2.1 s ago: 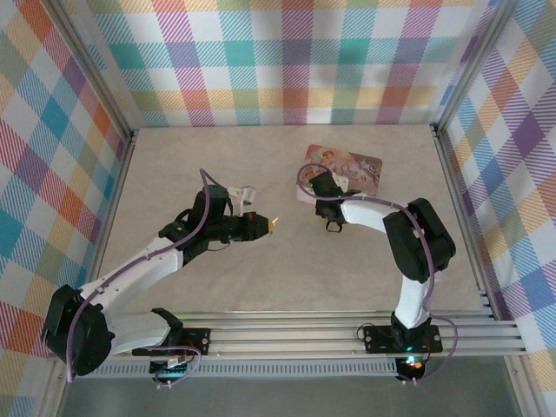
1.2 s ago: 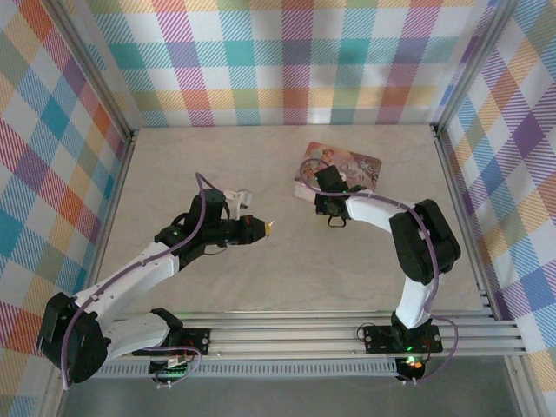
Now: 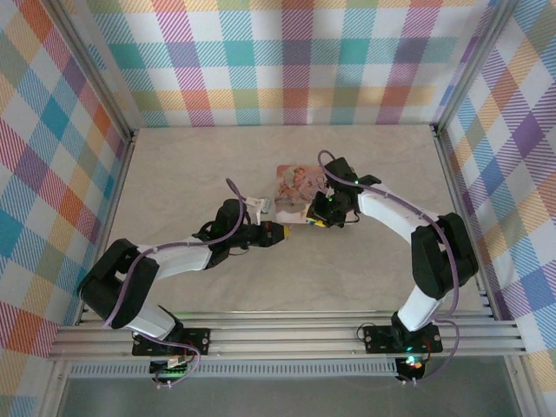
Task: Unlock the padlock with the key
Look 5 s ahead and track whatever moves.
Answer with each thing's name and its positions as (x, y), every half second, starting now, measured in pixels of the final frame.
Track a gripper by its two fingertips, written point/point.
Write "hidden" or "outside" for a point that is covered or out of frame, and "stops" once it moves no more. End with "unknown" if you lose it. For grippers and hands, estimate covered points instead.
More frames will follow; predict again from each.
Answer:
small blue padlock: (311, 222) (313, 213) (311, 214) (310, 215) (311, 215) (311, 215) (311, 226) (312, 239) (318, 236) hidden hidden
small silver key: (289, 228) (296, 226) (301, 223) (304, 221) (305, 220) (307, 219) (308, 231) (306, 249) stops
robot's left gripper: (288, 232)/(288, 232) (294, 229)/(294, 229) (301, 228)/(301, 228) (304, 223)/(304, 223) (304, 222)/(304, 222) (306, 220)/(306, 220) (307, 228)/(307, 228) (308, 251)/(308, 251) (305, 253)/(305, 253) (305, 251)/(305, 251) (302, 249)/(302, 249)
robot's right gripper: (311, 218)/(315, 220) (313, 208)/(317, 211) (311, 209)/(315, 212) (311, 210)/(314, 213) (312, 210)/(315, 213) (312, 209)/(315, 212) (312, 220)/(314, 222) (312, 233)/(313, 234) (321, 235)/(330, 243) (320, 240)/(330, 246) (310, 234)/(322, 238)

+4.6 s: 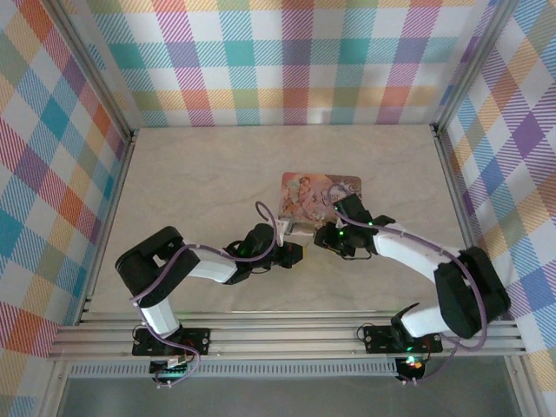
pink illustrated tin box: (320, 204) (320, 202) (320, 200) (319, 199) (317, 200) (311, 199) (302, 204) stops
small silver key: (306, 247) (302, 250) (298, 254) (297, 254) (294, 254) (293, 249) (295, 239) (295, 233) stops
robot's left gripper: (304, 251)/(304, 251) (301, 250)/(301, 250) (296, 254)/(296, 254) (295, 253)/(295, 253) (293, 255)/(293, 255) (294, 250)/(294, 250) (293, 238)/(293, 238) (292, 235)/(292, 235) stops
robot's right gripper: (318, 241)/(327, 246) (308, 233)/(321, 236) (311, 230)/(322, 232) (314, 228)/(320, 229) (311, 229)/(317, 230) (306, 227)/(311, 228) (302, 219)/(307, 221) stops

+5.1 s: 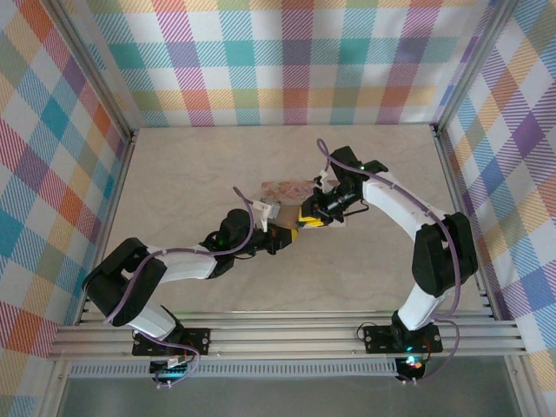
pink illustrated tin box: (302, 204) (301, 201) (299, 196) (303, 193) (305, 192) (305, 190) (301, 187) (301, 182) stops
small blue padlock: (301, 224) (301, 225) (297, 224) (296, 223) (298, 223) (300, 222) (300, 221) (301, 216) (302, 211) stops
small silver key: (297, 229) (299, 230) (296, 230) (293, 228) (295, 230) (297, 227) (298, 225) (299, 220) (300, 215) (302, 211) (304, 220)
robot's left gripper: (295, 232)/(295, 232) (297, 232)/(297, 232) (293, 229)/(293, 229) (291, 231)/(291, 231) (294, 231)/(294, 231) (297, 227)/(297, 227) (297, 226)/(297, 226) (298, 225)/(298, 225) (298, 220)/(298, 220) (302, 210)/(302, 210) (297, 213)/(302, 210)
robot's right gripper: (300, 220)/(305, 222) (301, 222)/(305, 223) (300, 224)/(300, 224) (299, 231)/(300, 232) (308, 220)/(314, 224) (304, 222)/(314, 231) (302, 217)/(310, 226) (299, 214)/(306, 222) (300, 214)/(300, 214) (304, 205)/(305, 205) (305, 209)/(306, 210)

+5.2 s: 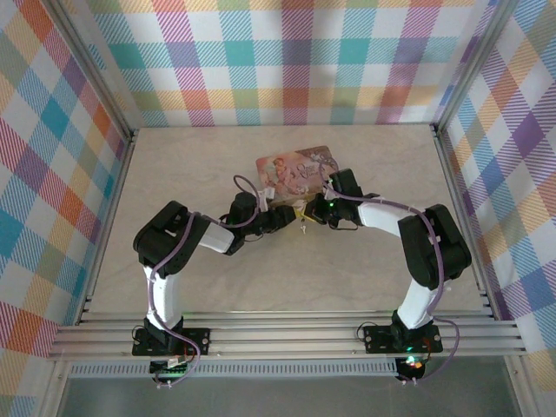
pink illustrated tin box: (299, 181) (303, 188) (308, 191) (310, 193) (311, 195) (308, 192) stops
small blue padlock: (303, 214) (314, 219) hidden hidden hidden hidden hidden hidden hidden hidden (403, 217)
small silver key: (303, 226) (314, 227) (317, 232) hidden hidden hidden hidden hidden hidden (374, 209) (397, 222)
robot's left gripper: (292, 216)/(297, 213) (287, 221)/(293, 217) (286, 220)/(292, 217) (285, 220)/(291, 217) (281, 219)/(288, 217) (273, 228)/(280, 226) (266, 231)/(273, 230) (248, 233)/(260, 231) (230, 234)/(257, 230) (247, 220)/(273, 219) (282, 210)/(308, 214)
robot's right gripper: (304, 214)/(305, 215) (313, 222)/(314, 222) (314, 226)/(316, 225) (317, 224)/(318, 223) (317, 225)/(318, 224) (307, 223)/(308, 222) (301, 216)/(302, 215) (288, 209)/(289, 207) (305, 194)/(306, 194) (374, 200)/(375, 200) (405, 216)/(406, 217)

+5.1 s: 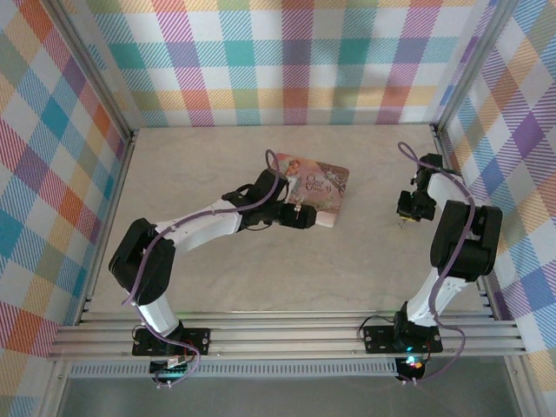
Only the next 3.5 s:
robot's left gripper: (286, 212)/(312, 217) (287, 204)/(314, 212) (230, 164)/(261, 173) (181, 187)/(212, 187) (174, 200)/(204, 197) (172, 208)/(200, 204) (178, 207)/(207, 205) (178, 207)/(207, 205)
robot's right gripper: (406, 217)/(408, 217) (397, 207)/(419, 214) (402, 176)/(432, 185) (395, 200)/(423, 210) (392, 210)/(419, 221) (394, 204)/(421, 215) (370, 199)/(399, 202) (371, 200)/(400, 202)

